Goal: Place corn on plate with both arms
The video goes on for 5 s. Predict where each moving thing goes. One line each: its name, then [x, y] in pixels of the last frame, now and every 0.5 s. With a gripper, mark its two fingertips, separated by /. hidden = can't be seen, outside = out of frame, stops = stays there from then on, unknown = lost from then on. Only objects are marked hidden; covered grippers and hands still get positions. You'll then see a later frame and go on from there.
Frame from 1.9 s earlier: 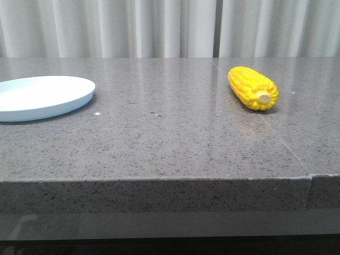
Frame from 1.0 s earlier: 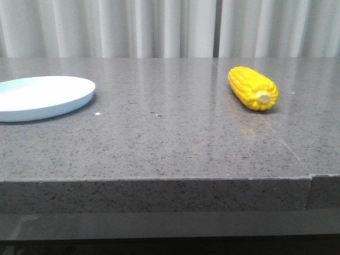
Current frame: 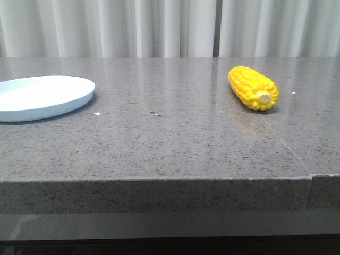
light blue plate: [33, 98] [33, 98] [33, 98] [33, 98] [33, 98] [33, 98] [37, 98] [73, 74] [137, 79] [150, 96] [151, 101]
robot's left gripper: outside outside outside outside outside outside/[1, 90] outside [10, 70]/[11, 69] [95, 57]/[96, 57] [98, 77]/[105, 75] [26, 20]/[30, 20]

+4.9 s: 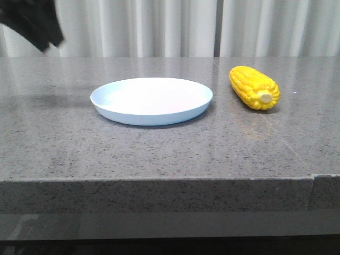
yellow corn cob: [254, 88] [254, 88] [254, 88] [254, 88] [254, 88] [254, 88] [254, 88] [254, 88] [248, 87] [220, 81] [191, 75]
robot's left gripper: [46, 38]/[57, 35] outside outside outside outside stops
robot's right gripper: outside outside outside outside outside outside outside [284, 32]/[323, 43] [236, 75]/[268, 83] [243, 71]/[265, 77] [200, 18]/[222, 31]

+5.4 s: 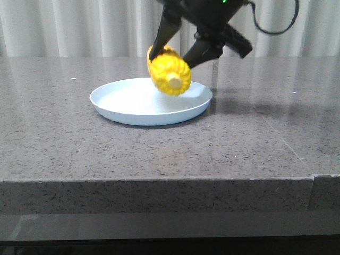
yellow corn cob: [168, 70] [166, 90] [163, 90] stops
robot's right gripper: [157, 51]/[179, 65] [153, 73]/[179, 87] [191, 9]/[217, 25] outside outside outside outside stops

